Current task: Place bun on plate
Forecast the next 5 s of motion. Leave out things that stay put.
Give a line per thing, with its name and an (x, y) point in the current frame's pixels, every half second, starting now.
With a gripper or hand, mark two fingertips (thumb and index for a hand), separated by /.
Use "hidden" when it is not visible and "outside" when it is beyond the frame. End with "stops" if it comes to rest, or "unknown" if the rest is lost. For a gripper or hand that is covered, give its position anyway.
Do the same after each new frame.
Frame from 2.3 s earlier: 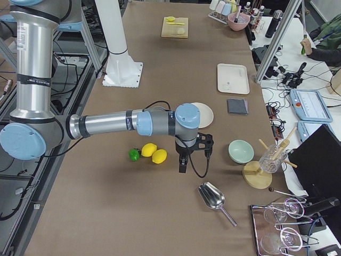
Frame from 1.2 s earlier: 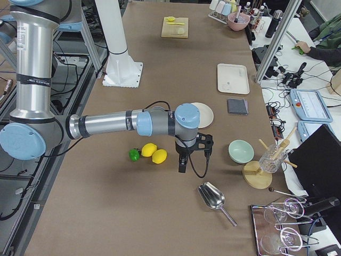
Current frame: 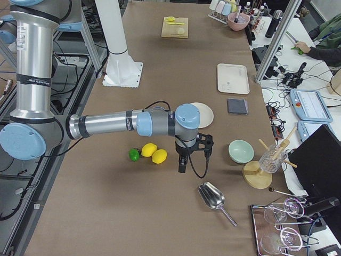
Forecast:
round cream plate: (199, 115) (199, 115) (199, 115) (199, 115) (199, 115) (199, 115) (199, 115) (199, 115) (199, 115) (198, 109) (197, 100)
green-handled reacher stick: (286, 33) (284, 35) (283, 35) (282, 35) (282, 35) (282, 35) (284, 34) (286, 33) (289, 31) (297, 25) (306, 19)
hand (nearer the camera) on the right: (298, 42)/(294, 45) (296, 44)/(292, 47) (296, 45)/(292, 48) (295, 47)/(291, 50) (294, 49)/(290, 53) (293, 48)/(288, 50) (294, 45)/(289, 47) (297, 43)/(293, 45) (301, 40)/(296, 43) (304, 38)/(298, 40) (306, 35)/(300, 38)
robot's right gripper: (185, 152)/(182, 170) (184, 152)/(182, 170) (185, 152)/(182, 170) (185, 150)/(182, 168) (193, 137)/(192, 154) (198, 126)/(200, 141) (198, 125)/(198, 138) (194, 119)/(194, 131) (192, 121)/(192, 130) (193, 122)/(193, 123) (198, 106)/(198, 107)

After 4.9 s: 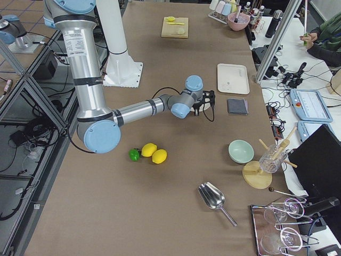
round cream plate: (197, 101) (194, 90) (191, 79) (189, 68) (188, 69) (188, 71) stops
green-handled reacher stick: (306, 19) (304, 21) (301, 23) (299, 26) (299, 25) (300, 25) (300, 25) (296, 27) (292, 30) (289, 32) (287, 34)
hand (nearer the camera) on the right: (306, 35)/(300, 38) (305, 36)/(300, 39) (305, 36)/(299, 40) (304, 37)/(299, 42) (305, 37)/(299, 42) (305, 36)/(300, 42) (306, 36)/(300, 42) (304, 38)/(298, 42) (301, 39)/(297, 43) (299, 41)/(294, 44) (296, 42)/(292, 45)
hand (farther from the camera) on the left: (308, 34)/(304, 36) (305, 28)/(300, 32) (302, 23)/(296, 27) (299, 17)/(293, 23) (299, 14)/(293, 20) (299, 12)/(294, 16) (298, 9)/(295, 13) (298, 11)/(294, 15) (297, 13)/(293, 17) stops
robot's left gripper: outside/(198, 2) outside/(197, 2) outside/(197, 3) (195, 12)/(195, 15) (184, 20)/(184, 23) (181, 21)/(180, 25) (180, 24)/(179, 28) (180, 26)/(179, 30) (179, 29)/(179, 32) (179, 30)/(179, 32) (180, 29)/(180, 30)
robot's right gripper: (198, 109)/(198, 109) (195, 91)/(195, 91) (187, 77)/(187, 78) (187, 75)/(187, 76) (188, 76)/(188, 77) (187, 73)/(186, 81) (188, 68)/(187, 79) (191, 69)/(189, 80) (192, 70)/(191, 81) stops

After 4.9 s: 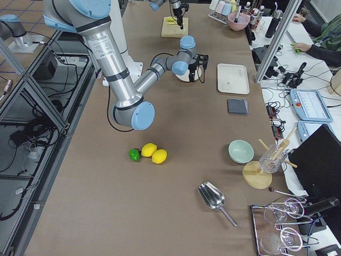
small pale bun: (182, 30) (189, 31) (193, 36) (190, 49) (188, 63) (186, 72) (186, 74) stops
hand (nearer the camera) on the right: (296, 43)/(291, 45) (299, 36)/(296, 39) (301, 32)/(298, 35) (299, 32)/(296, 35) (297, 32)/(294, 35) stops
hand (farther from the camera) on the left: (296, 15)/(292, 19) (298, 15)/(294, 17) (298, 16)/(295, 18) (297, 20)/(294, 24) (296, 25)/(292, 29) (295, 28)/(291, 33) stops
robot's left gripper: (180, 29)/(180, 30) (189, 29)/(188, 29) (192, 41)/(192, 42) (186, 59)/(186, 59) (185, 69)/(185, 69) (185, 69)/(185, 71) (185, 63)/(185, 69) (195, 51)/(195, 57) (206, 38)/(206, 45) (211, 17)/(211, 25) outside/(203, 3)
robot's right gripper: (195, 70)/(193, 81) (199, 70)/(196, 82) (201, 85)/(199, 97) (196, 111)/(196, 124) (195, 116)/(195, 130) (196, 115)/(196, 128) (196, 115)/(196, 128) (195, 118)/(195, 132) (189, 137)/(190, 152) (181, 158)/(182, 176) (182, 157)/(183, 175)

